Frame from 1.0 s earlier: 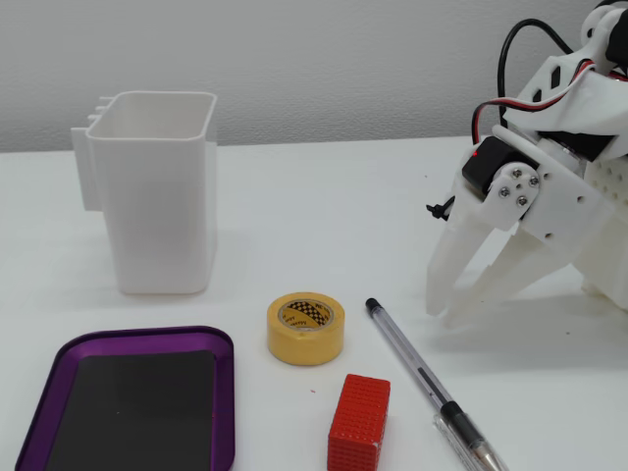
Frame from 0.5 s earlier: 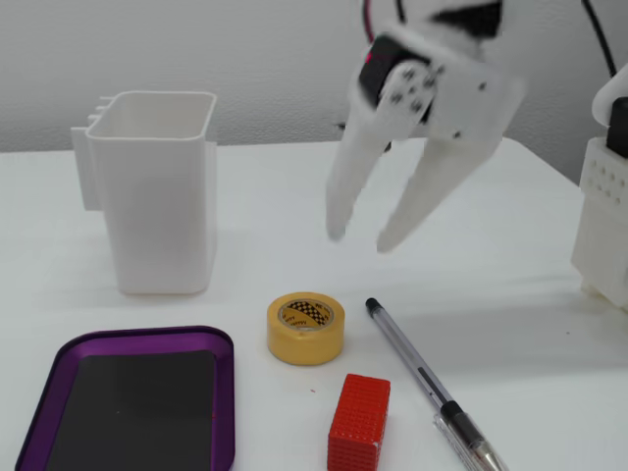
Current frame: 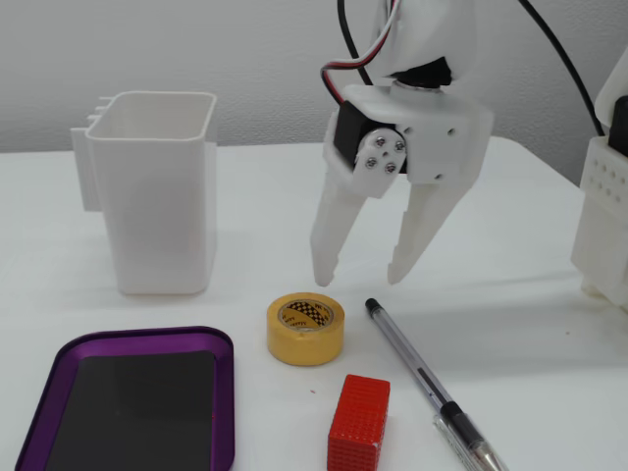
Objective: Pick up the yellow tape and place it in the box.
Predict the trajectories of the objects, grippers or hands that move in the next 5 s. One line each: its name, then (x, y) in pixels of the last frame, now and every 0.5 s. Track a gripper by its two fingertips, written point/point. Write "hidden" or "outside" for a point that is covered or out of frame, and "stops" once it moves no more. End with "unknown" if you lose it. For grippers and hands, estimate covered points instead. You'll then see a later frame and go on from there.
yellow tape roll: (305, 329) (305, 329) (320, 322) (287, 299) (210, 343) (170, 402) (165, 430) stops
white robot gripper: (323, 285)/(392, 283) (293, 314)/(365, 311) (323, 316)/(369, 318) (300, 301)/(328, 312) (227, 345)/(256, 362) (183, 383)/(226, 394) (216, 275)/(271, 288) (316, 163)/(366, 187) (390, 273)/(429, 292) (425, 302)/(443, 316) (432, 305)/(444, 317)

